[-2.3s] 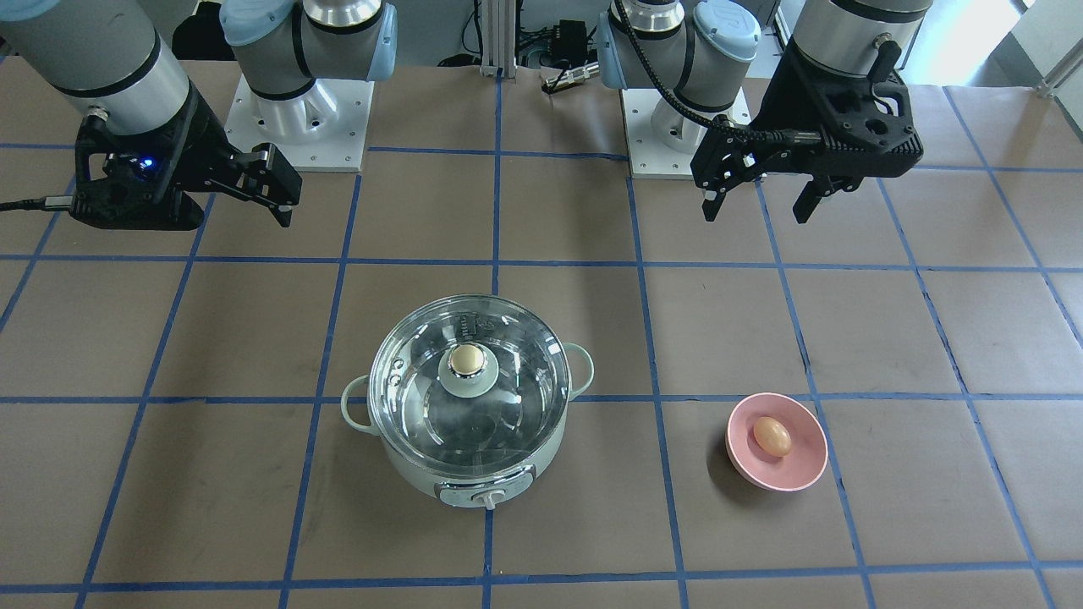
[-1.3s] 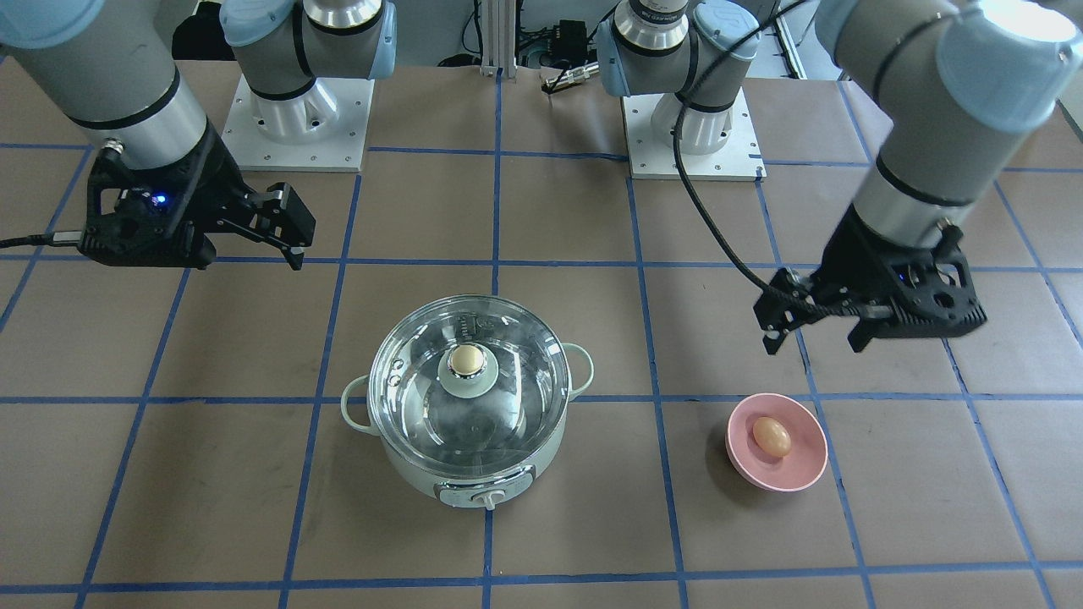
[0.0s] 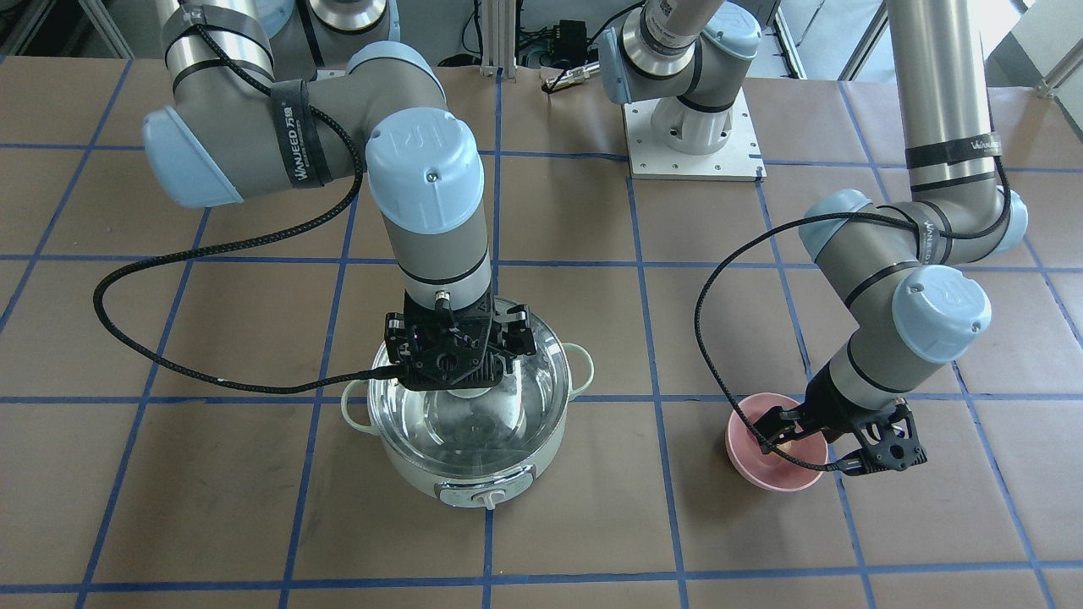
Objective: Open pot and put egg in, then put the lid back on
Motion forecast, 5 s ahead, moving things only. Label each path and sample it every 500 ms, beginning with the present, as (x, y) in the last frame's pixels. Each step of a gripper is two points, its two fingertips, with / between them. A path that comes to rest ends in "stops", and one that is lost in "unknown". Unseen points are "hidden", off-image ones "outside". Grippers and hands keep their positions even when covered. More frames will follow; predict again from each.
glass pot lid with knob: (469, 386) (471, 385) (473, 385) (470, 382) (395, 351) (320, 320) (237, 291) (202, 279) stops
brown egg: hidden hidden hidden (776, 440) (772, 443) (767, 446) (765, 448) (773, 434) (740, 407) (649, 375) (552, 367)
robot's left gripper: (819, 437)/(761, 447) (810, 436)/(752, 445) (798, 430)/(741, 439) (793, 431)/(736, 439) (789, 432)/(733, 440) (781, 434)/(735, 440) (769, 435)/(739, 439) (776, 434)/(747, 438) (775, 399)/(742, 402) (664, 369)/(629, 373) (540, 354)/(505, 356)
robot's right gripper: (505, 372)/(429, 375) (495, 374)/(420, 377) (494, 372)/(431, 375) (495, 370)/(455, 371) (475, 338)/(432, 340) (341, 299)/(293, 301) (231, 267)/(182, 266) (203, 255)/(152, 254) stops

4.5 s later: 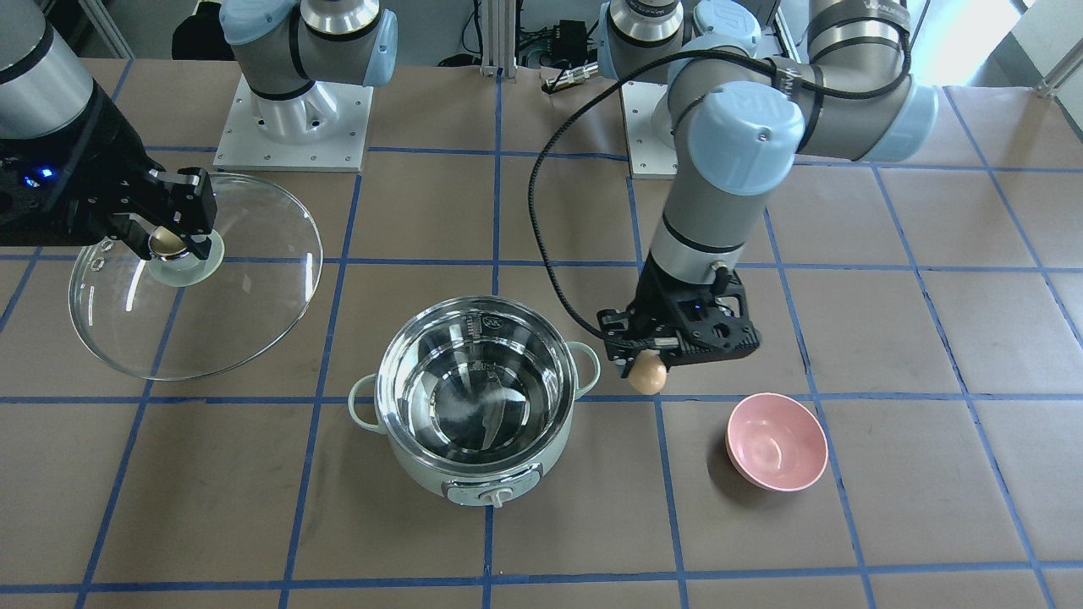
glass pot lid with knob: (196, 276) (196, 275) (196, 274) (195, 273) (250, 289) (344, 317) (431, 344) (471, 356) (475, 365) (477, 374) (475, 376)
brown egg: (646, 374) (549, 367) (513, 369) (528, 378) stops
robot's left gripper: (661, 368)/(625, 372) (538, 354)/(503, 357) (514, 357)/(479, 358) (546, 335)/(474, 336) (687, 276)/(612, 278) (760, 208)/(682, 212) (759, 196)/(681, 200) stops
robot's right gripper: (203, 254)/(153, 253) (202, 252)/(152, 251) (203, 251)/(153, 251) (201, 251)/(151, 251) (212, 253)/(162, 253) (335, 290)/(286, 291) (451, 320)/(407, 324) (491, 334)/(450, 338) (501, 352)/(461, 357) (497, 358)/(457, 363) (492, 360)/(452, 365)

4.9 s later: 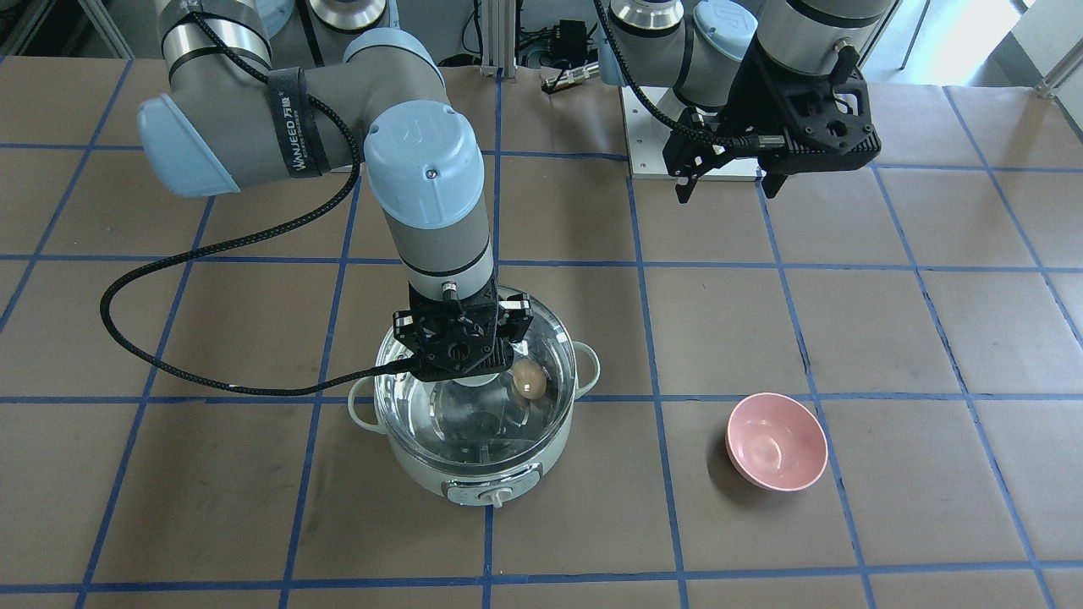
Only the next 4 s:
robot's right gripper: (493, 360)/(453, 365) (488, 363)/(448, 368) (490, 365)/(450, 369) (489, 367)/(449, 372) (504, 366)/(435, 374) (446, 353)/(361, 356) (312, 297)/(220, 291) (216, 241)/(118, 227) (214, 236)/(115, 223)

